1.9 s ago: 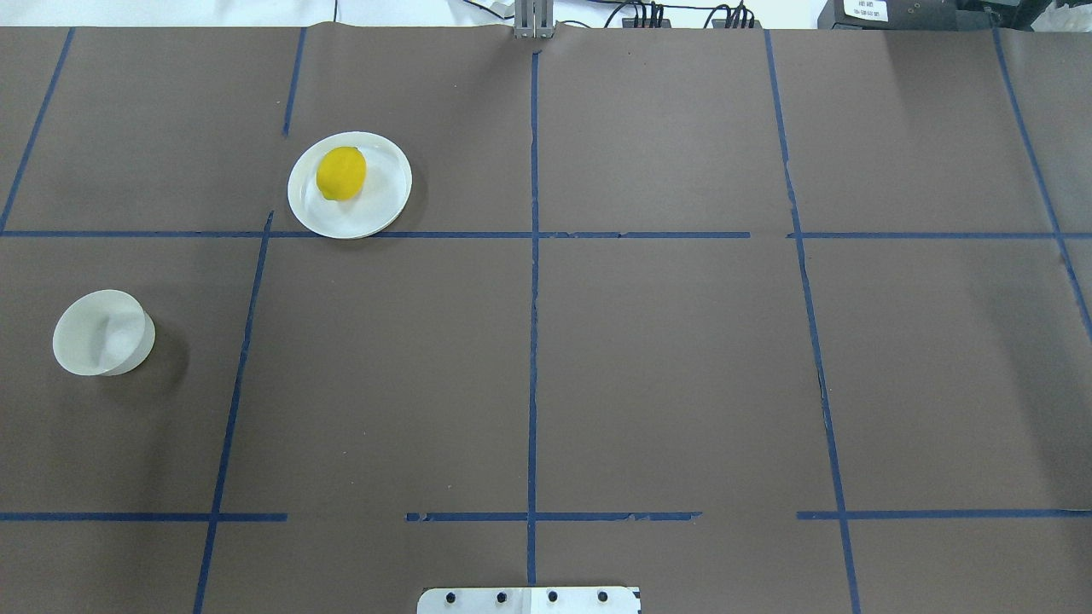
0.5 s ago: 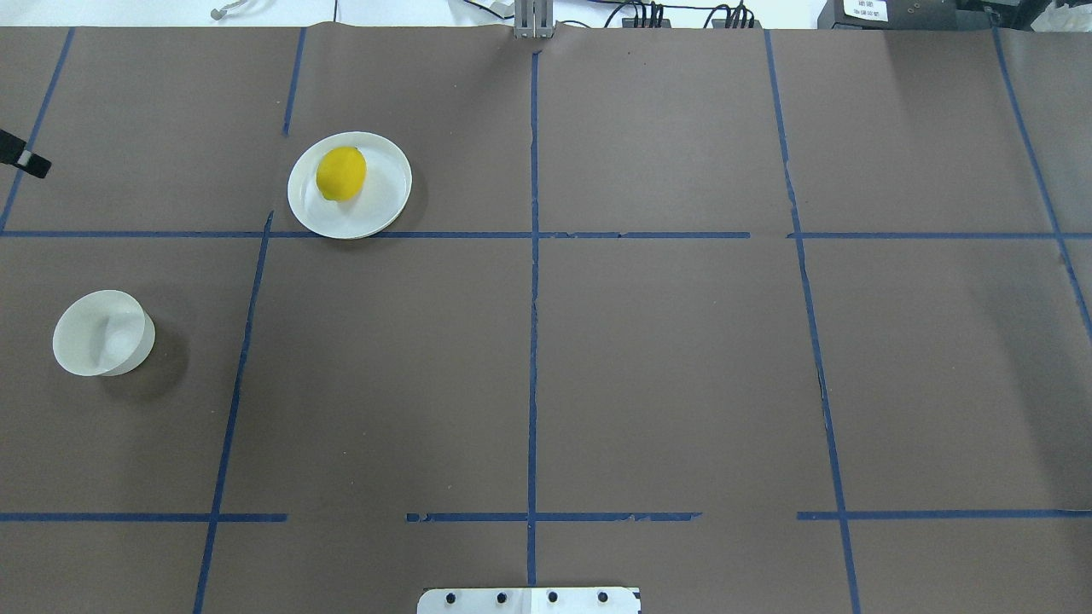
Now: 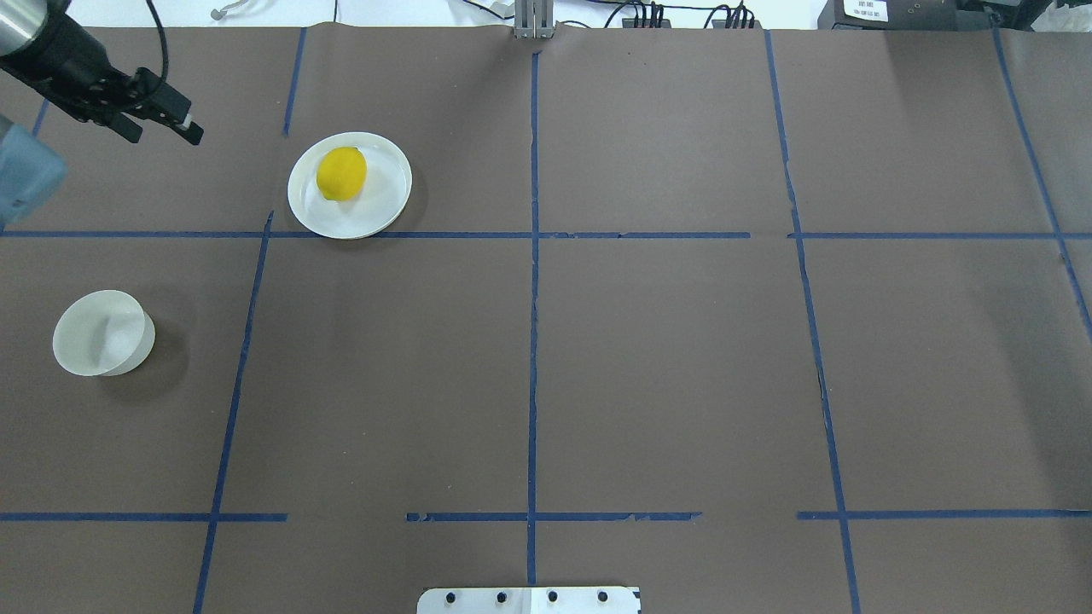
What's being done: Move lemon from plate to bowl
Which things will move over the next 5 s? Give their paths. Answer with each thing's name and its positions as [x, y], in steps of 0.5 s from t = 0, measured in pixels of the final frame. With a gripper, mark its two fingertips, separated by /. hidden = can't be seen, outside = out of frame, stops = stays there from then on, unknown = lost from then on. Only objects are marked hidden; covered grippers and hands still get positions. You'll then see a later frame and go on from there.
yellow lemon: [341, 172] [341, 172] [341, 172] [341, 172] [341, 172] [341, 172] [317, 163] [239, 189] [129, 248] [69, 305] [89, 332]
robot's left gripper: [137, 135]/[193, 138] [231, 136]/[291, 136] [281, 147]/[339, 146] [304, 163]/[360, 164] [313, 176]/[367, 177] [319, 176]/[369, 176] [314, 161]/[353, 160] [241, 169]/[284, 166] [122, 236]/[168, 236] [48, 299]/[95, 298] [73, 327]/[119, 325]

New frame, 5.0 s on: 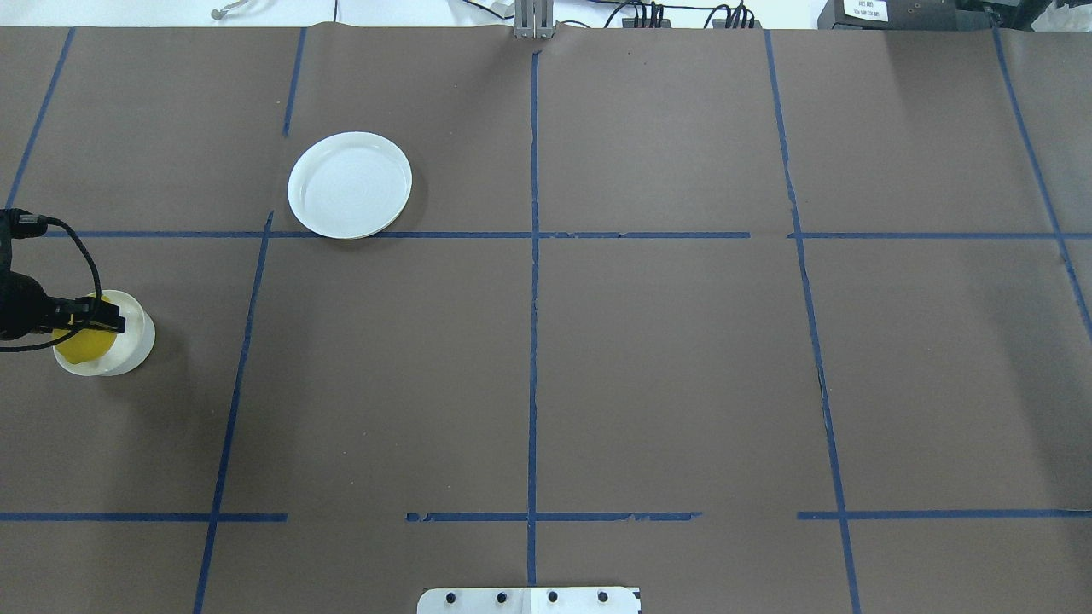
yellow lemon: [87, 333] [112, 331] stops
robot's left gripper: [73, 327]/[119, 325] [62, 327]/[126, 327] [56, 323]/[118, 328] outside/[24, 276] outside outside outside outside stops

